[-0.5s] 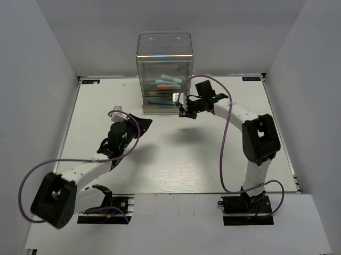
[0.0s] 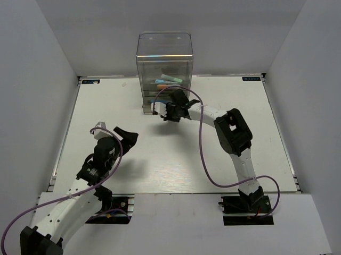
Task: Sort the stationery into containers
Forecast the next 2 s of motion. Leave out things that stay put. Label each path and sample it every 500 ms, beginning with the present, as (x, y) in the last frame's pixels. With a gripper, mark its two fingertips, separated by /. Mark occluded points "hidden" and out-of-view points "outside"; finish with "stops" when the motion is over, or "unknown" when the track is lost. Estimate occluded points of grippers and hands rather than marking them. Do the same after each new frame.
clear plastic drawer: (166, 102) (166, 97) (166, 93) stops
robot's left gripper: (127, 142)/(137, 134) (124, 148)/(135, 139) (124, 149)/(135, 140) (123, 149)/(135, 140) (126, 143)/(140, 136)
robot's right gripper: (169, 118)/(169, 118) (168, 109)/(168, 109) (167, 102)/(167, 102) (167, 103)/(167, 103) (165, 110)/(170, 95)

